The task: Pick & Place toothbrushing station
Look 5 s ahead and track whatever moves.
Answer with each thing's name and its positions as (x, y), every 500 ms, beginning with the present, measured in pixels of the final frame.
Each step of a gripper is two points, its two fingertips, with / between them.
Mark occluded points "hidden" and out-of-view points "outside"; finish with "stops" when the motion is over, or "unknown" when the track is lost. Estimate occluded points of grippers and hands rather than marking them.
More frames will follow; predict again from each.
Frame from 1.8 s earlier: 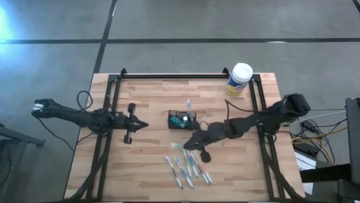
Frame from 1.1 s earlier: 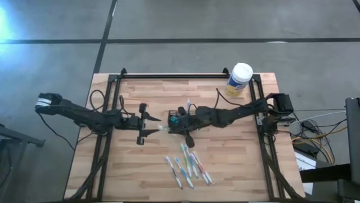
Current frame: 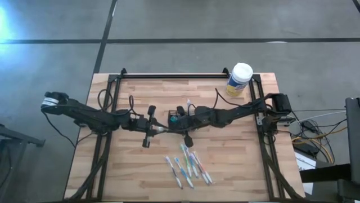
light green toothbrush: (165, 130) (166, 130) (166, 130) (166, 131) (162, 127) (168, 119) (172, 115) (176, 117) stops
robot's left gripper: (168, 128)/(168, 130) (168, 127)/(167, 132) (168, 127)/(167, 132) (166, 129)/(166, 130) (159, 123)/(159, 124) (168, 114)/(168, 115) (174, 112)/(174, 113) (178, 114)/(179, 115) (178, 111)/(178, 114) (174, 108)/(176, 116) (153, 109)/(153, 114)
robot's right gripper: (167, 130)/(167, 130) (167, 131)/(166, 130) (167, 131)/(167, 130) (168, 133)/(167, 130) (179, 129)/(179, 124) (198, 125)/(198, 123) stops

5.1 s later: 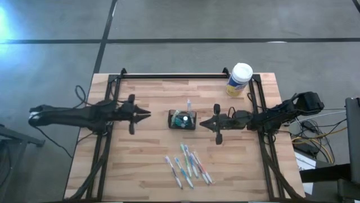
orange and white toothbrush: (203, 168) (203, 168) (203, 168) (203, 168) (203, 168) (203, 168) (202, 168) hidden (198, 144) (192, 137) (181, 132)
robot's left gripper: (149, 111)/(149, 113) (144, 118)/(144, 118) (143, 123)/(143, 123) (143, 123)/(143, 123) (143, 124)/(143, 124) (143, 124)/(143, 124) (143, 124)/(143, 124) (143, 124)/(143, 124) (142, 122)/(142, 122) (145, 119)/(144, 123) (154, 117)/(152, 126)
robot's right gripper: (199, 124)/(199, 124) (199, 124)/(199, 124) (202, 129)/(202, 129) (210, 142)/(210, 141) (201, 157)/(202, 154) (199, 162)/(202, 156) (199, 162)/(202, 157) (205, 150)/(205, 149) (199, 142)/(199, 142) (189, 137)/(189, 137) (181, 128)/(181, 128)

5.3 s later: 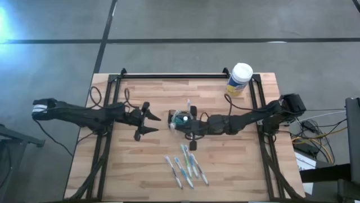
orange and white toothbrush: (174, 129) (169, 127) (167, 126) (165, 126) (157, 125) (158, 119) (165, 115) (171, 114) (173, 115) stops
robot's left gripper: (161, 119)/(159, 128) (169, 121)/(166, 131) (170, 122)/(168, 129) (169, 127)/(168, 128) (161, 125)/(161, 126) (157, 119)/(157, 120) (171, 115)/(171, 116) (174, 112)/(174, 113) (177, 115)/(177, 116) (176, 118)/(176, 118) (175, 118)/(175, 120)
robot's right gripper: (174, 128)/(174, 128) (166, 126)/(166, 126) (166, 126)/(166, 125) (167, 126)/(167, 125) (181, 128)/(181, 122) (200, 131)/(200, 127) (202, 130)/(202, 130) stops

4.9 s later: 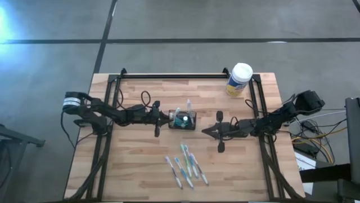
robot's left gripper: (175, 118)/(175, 119) (175, 119)/(176, 121) (175, 117)/(175, 125) (168, 110)/(168, 120) (148, 114)/(148, 117) (144, 117)/(144, 117) (142, 118)/(142, 118) stops
robot's right gripper: (202, 131)/(202, 131) (202, 131)/(202, 131) (202, 131)/(202, 131) (202, 131)/(202, 131) (202, 131)/(202, 131) (202, 131)/(202, 131) (209, 124)/(209, 124) (221, 122)/(221, 122) (208, 137)/(208, 137) (203, 159)/(203, 159) (202, 168)/(202, 168)

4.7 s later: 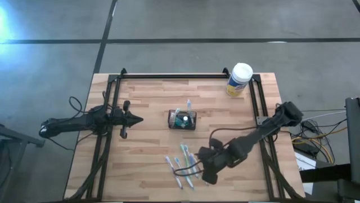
purple and white toothbrush: (200, 169) hidden hidden (200, 169) hidden (194, 153) (202, 148) (213, 141) (223, 134) (230, 131) (234, 125)
green and white toothbrush: (186, 161) (186, 161) (186, 161) (186, 161) (180, 164) stops
robot's right gripper: (202, 163)/(202, 163) (200, 168)/(201, 167) (197, 170)/(200, 164) (198, 168)/(201, 162) (199, 164)/(200, 163) (194, 155)/(194, 154) (200, 149)/(200, 149) (217, 140)/(217, 140) (222, 132)/(222, 132) (225, 132)/(225, 132) (232, 125)/(232, 124)

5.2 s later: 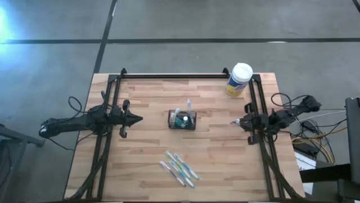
purple and white toothbrush: (236, 122) (233, 119) (230, 116) (212, 115) (199, 116) (193, 117) (190, 118) (189, 116) (186, 116) stops
robot's right gripper: (234, 122)/(234, 122) (234, 123)/(234, 123) (234, 116)/(234, 116) (210, 115)/(210, 114) (197, 116)/(197, 116) (190, 118)/(190, 117) (191, 117)/(191, 116) (190, 116)/(190, 116) (186, 117)/(186, 117) (186, 120)/(187, 118) (187, 121)/(188, 116)

